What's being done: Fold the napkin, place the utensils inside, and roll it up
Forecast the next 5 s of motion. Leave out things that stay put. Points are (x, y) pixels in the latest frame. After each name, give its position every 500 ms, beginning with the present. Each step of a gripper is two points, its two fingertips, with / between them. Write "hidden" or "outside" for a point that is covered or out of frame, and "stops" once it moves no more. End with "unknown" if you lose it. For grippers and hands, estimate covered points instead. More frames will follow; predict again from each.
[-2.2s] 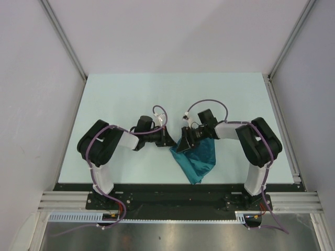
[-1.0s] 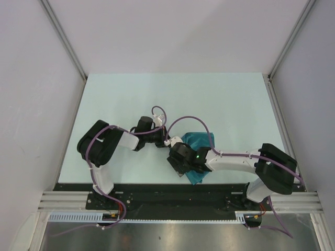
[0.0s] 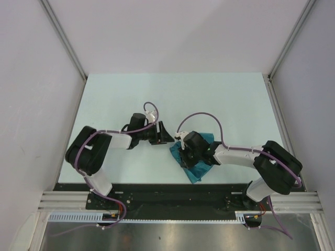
teal cloth napkin: (195, 156) (193, 156) (193, 156) (193, 156) (193, 158) (194, 158) (194, 158) (189, 160) (185, 161) stops
robot's left gripper: (167, 142)/(174, 140) (164, 145)/(171, 144) (169, 147)/(177, 147) (174, 147)/(176, 147) (175, 147)/(175, 147) (175, 149)/(175, 149) (175, 149)/(175, 149) (173, 148)/(175, 148) (163, 144)/(170, 142) (161, 153)/(168, 152) (166, 156)/(166, 156)
robot's right gripper: (181, 166)/(183, 165) (180, 166)/(181, 166) (180, 166)/(181, 166) (181, 166)/(181, 166) (181, 165)/(182, 166) (177, 158)/(185, 154) (178, 169)/(186, 161) (179, 166)/(181, 165) (173, 171)/(174, 171) stops

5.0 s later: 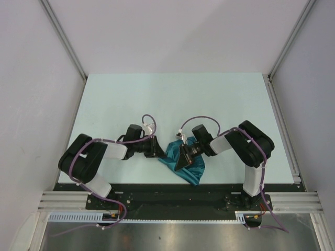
robot's left gripper: (165, 156)/(166, 156) (166, 157)/(166, 157) (166, 156)/(166, 156) (165, 156)/(165, 156) (165, 156)/(166, 156) (157, 145)/(165, 145) (157, 158)/(165, 158) (162, 162)/(164, 162) stops
robot's right gripper: (175, 170)/(175, 170) (174, 156)/(179, 154) (167, 174)/(173, 165) (170, 180)/(176, 170) (174, 174)/(176, 170) (174, 176)/(174, 175) (175, 173)/(175, 173) (173, 172)/(174, 171) (172, 164)/(176, 162) (171, 177)/(176, 165) (170, 179)/(176, 168)

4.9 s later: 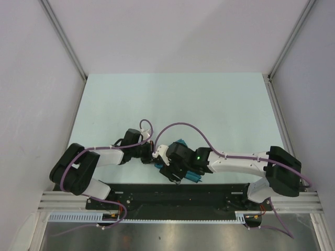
robot's left gripper: (163, 162)/(163, 162) (163, 162)/(163, 162) (163, 162)/(163, 162) (163, 162)/(163, 162) (158, 157)/(165, 155) (152, 158)/(160, 157) (156, 157)/(159, 156) (159, 158)/(159, 158) stops
robot's right gripper: (171, 180)/(176, 168) (171, 177)/(176, 166) (172, 176)/(177, 164) (176, 175)/(180, 167) (177, 173)/(177, 172) (175, 173)/(175, 172) (173, 173)/(174, 173) (174, 171)/(180, 166) (171, 171)/(178, 160) (173, 174)/(179, 162) (175, 174)/(181, 162)

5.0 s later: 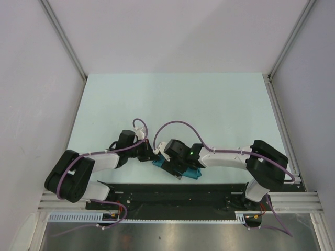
robot's left gripper: (160, 158)/(160, 158) (160, 155)/(161, 155) (155, 150)/(162, 149) (155, 155)/(163, 154) (162, 155)/(162, 155) (163, 155)/(163, 155) (163, 155)/(163, 155) (163, 155)/(163, 155) (154, 148)/(163, 146) (155, 148)/(163, 147) (163, 149)/(167, 149)
robot's right gripper: (175, 174)/(181, 162) (177, 174)/(179, 170) (177, 172)/(179, 170) (177, 171)/(178, 170) (175, 171)/(178, 169) (168, 166)/(175, 155) (168, 173)/(173, 162) (170, 169)/(174, 161) (172, 167)/(173, 165) stops

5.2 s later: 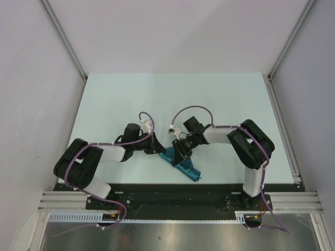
robot's left gripper: (166, 150)/(166, 150) (167, 149)/(167, 149) (167, 149)/(167, 149) (165, 147)/(170, 146) (159, 145)/(167, 144) (158, 148)/(165, 148) (161, 153)/(165, 153) (164, 153)/(164, 153) (165, 152)/(165, 152) (165, 152)/(165, 152) (160, 145)/(167, 144)
robot's right gripper: (173, 165)/(175, 164) (171, 155)/(177, 148) (170, 167)/(176, 158) (174, 166)/(180, 156) (177, 161)/(179, 158) (173, 166)/(174, 165) (173, 165)/(174, 165) (170, 157)/(175, 152) (165, 168)/(170, 159) (171, 166)/(175, 157) (174, 160)/(176, 157)

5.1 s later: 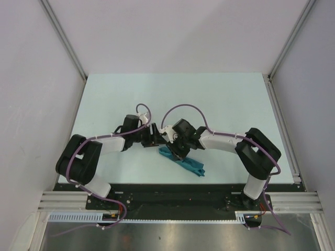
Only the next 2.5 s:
robot's left gripper: (159, 144)/(167, 142) (160, 149)/(167, 147) (166, 147)/(169, 146) (165, 147)/(170, 145) (151, 142)/(160, 139) (120, 125)/(134, 121)
robot's right gripper: (174, 160)/(176, 157) (174, 159)/(176, 157) (172, 159)/(177, 156) (178, 152)/(186, 147) (191, 140)/(200, 137) (212, 127)/(225, 126)

